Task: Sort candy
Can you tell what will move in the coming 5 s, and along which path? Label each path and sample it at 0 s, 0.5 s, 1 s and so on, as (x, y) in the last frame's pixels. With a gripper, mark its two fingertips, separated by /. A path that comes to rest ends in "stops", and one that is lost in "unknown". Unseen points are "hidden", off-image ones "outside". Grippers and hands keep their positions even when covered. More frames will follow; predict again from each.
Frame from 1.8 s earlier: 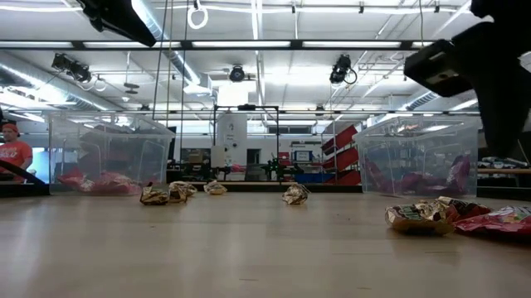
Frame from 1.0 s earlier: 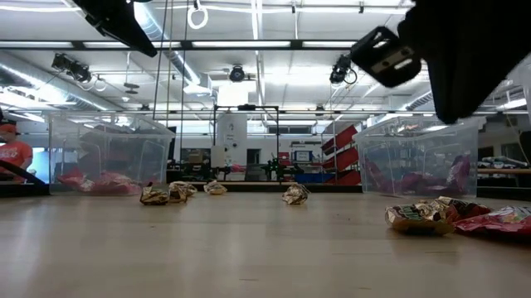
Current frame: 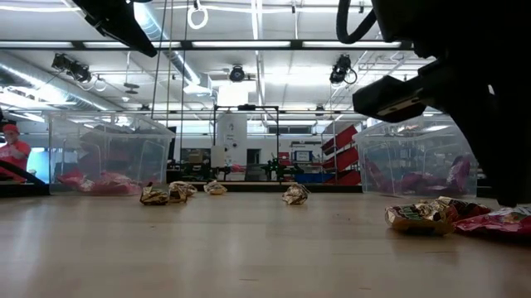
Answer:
pink candy packet: (500, 221) (498, 222) (475, 217) (473, 217) (472, 217) (447, 211) (384, 202) (346, 203) (348, 203) (332, 205) (273, 207)
gold wrapped candy: (420, 219) (420, 219) (363, 213) (361, 213) (360, 213) (357, 213) (328, 210) (292, 205) (293, 205) (272, 205) (207, 208)
robot's left gripper: (155, 56)/(155, 56) (154, 57)/(155, 56) (153, 58)/(154, 57) (151, 59)/(152, 59) (150, 61)/(150, 61) (149, 62)/(149, 61) (148, 63)/(147, 62) (144, 62)/(143, 60) (153, 72)/(151, 72) (154, 77)/(152, 76) (146, 92)/(141, 93)
robot's right gripper: (529, 203)/(529, 203) (480, 214)/(480, 214) (446, 157)/(446, 157) (460, 204)/(460, 204) (480, 166)/(480, 166) (529, 203)/(529, 203) (395, 206)/(395, 206) (363, 176)/(363, 176) (358, 168)/(358, 168) (320, 199)/(320, 199) (252, 159)/(252, 159)

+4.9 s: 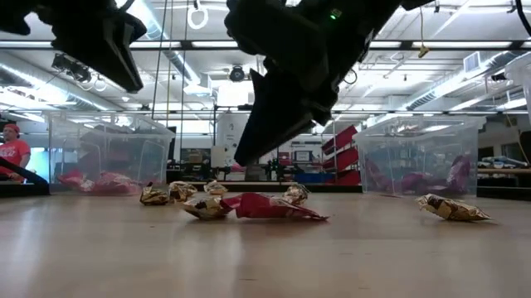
pink candy packet: (273, 207) (273, 207) (273, 207) (273, 207) (273, 207) (273, 207) (274, 207) (276, 207) (279, 207) (283, 204) (289, 198)
robot's left gripper: (140, 90)/(135, 90) (178, 68)/(174, 66) (191, 70)/(186, 66) (189, 100)/(184, 97) (198, 120)/(194, 118) (218, 122)/(214, 120) (225, 163)/(223, 161) (249, 186)/(250, 186) (243, 203)/(242, 205) (242, 215)/(242, 218) (243, 214)/(244, 216)
robot's right gripper: (242, 160)/(242, 160) (275, 104)/(275, 104) outside outside outside (368, 5)/(368, 5) (351, 41)/(351, 41) (347, 34)/(347, 34) stops

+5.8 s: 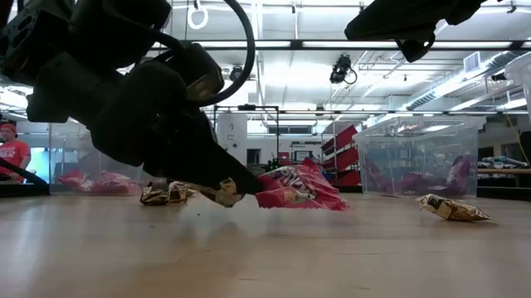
pink candy packet: (300, 187) (290, 214) (289, 214) (289, 214) (289, 214) (289, 214) (288, 213) (288, 207) (294, 182) (286, 83) (225, 26)
gold wrapped candy: (217, 192) (204, 208) stops
robot's left gripper: (259, 191)/(259, 190) (249, 210)/(245, 207) (268, 185)/(265, 179) (260, 201)/(252, 199) (272, 185)/(270, 179) (281, 191)/(281, 186) (270, 210)/(269, 208) (268, 211)/(268, 210) (281, 176)/(281, 176) (269, 78)/(269, 78) (212, 23)/(212, 23)
robot's right gripper: (348, 36)/(348, 36) (348, 37)/(348, 37) (346, 38)/(346, 38) (345, 39)/(345, 39) (343, 40)/(343, 40) (343, 41)/(343, 41) (344, 41)/(344, 41) (344, 42)/(344, 42) (344, 41)/(344, 41) (342, 42)/(342, 42) (339, 48)/(339, 48)

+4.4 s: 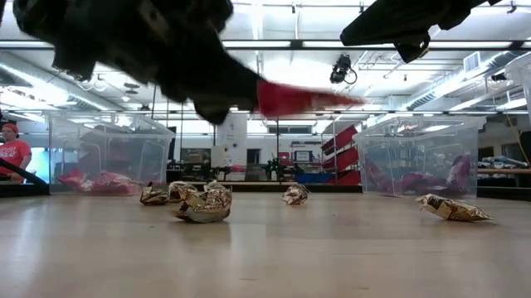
pink candy packet: (299, 99) (235, 22) (185, 44) (146, 73) (135, 96) (123, 151) (119, 181) stops
robot's left gripper: (279, 98)/(279, 98) (224, 24)/(224, 24) (180, 38)/(180, 38) (136, 70)/(136, 70) (126, 88)/(126, 88) (127, 109)/(127, 109) (124, 109)/(128, 112) (154, 89)/(158, 89) (181, 42)/(179, 37) (170, 22)/(164, 15) (162, 25)/(155, 18)
robot's right gripper: (343, 42)/(343, 42) (341, 47)/(341, 47) (329, 58)/(329, 58) (326, 59)/(326, 59) (320, 54)/(320, 54) (320, 54)/(320, 54) (320, 54)/(320, 54) (318, 50)/(318, 50) (303, 29)/(303, 29) (319, 25)/(319, 25) (363, 50)/(363, 50)

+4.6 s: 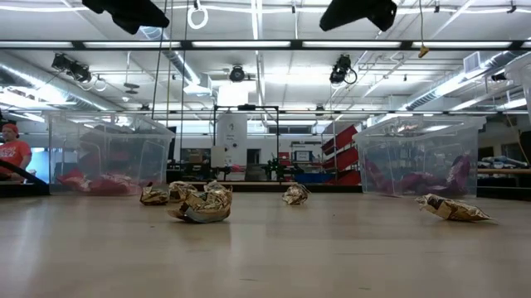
gold wrapped candy: (452, 209) (452, 209) (452, 209) (452, 209) (452, 209) (452, 209) (452, 209) (443, 208) stops
robot's left gripper: (168, 25)/(163, 19) (162, 25)/(155, 18) (158, 39)/(152, 33) (154, 62)/(150, 58) (153, 66)/(150, 63) (152, 70)/(149, 67) (151, 74)/(148, 71) (151, 75)/(148, 72) (149, 78)/(146, 75) stops
robot's right gripper: (324, 27)/(324, 27) (371, 52)/(371, 52) (394, 113)/(392, 114) (425, 153)/(415, 155) (460, 178)/(432, 178) (473, 205)/(438, 199) (474, 213)/(443, 206) (439, 209)/(423, 203) (435, 208)/(423, 204) (433, 206)/(430, 205) (435, 206)/(435, 205)

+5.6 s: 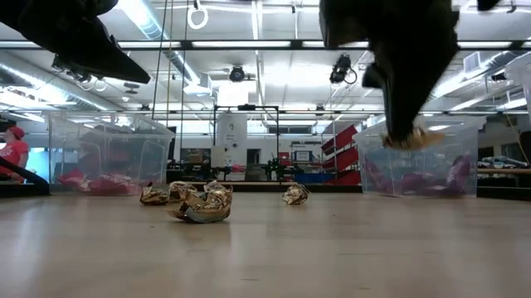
gold wrapped candy: (411, 138) (416, 25) hidden hidden hidden hidden hidden hidden hidden hidden hidden
robot's right gripper: (398, 137)/(397, 137) (404, 25)/(404, 25) outside outside outside outside outside outside outside outside outside

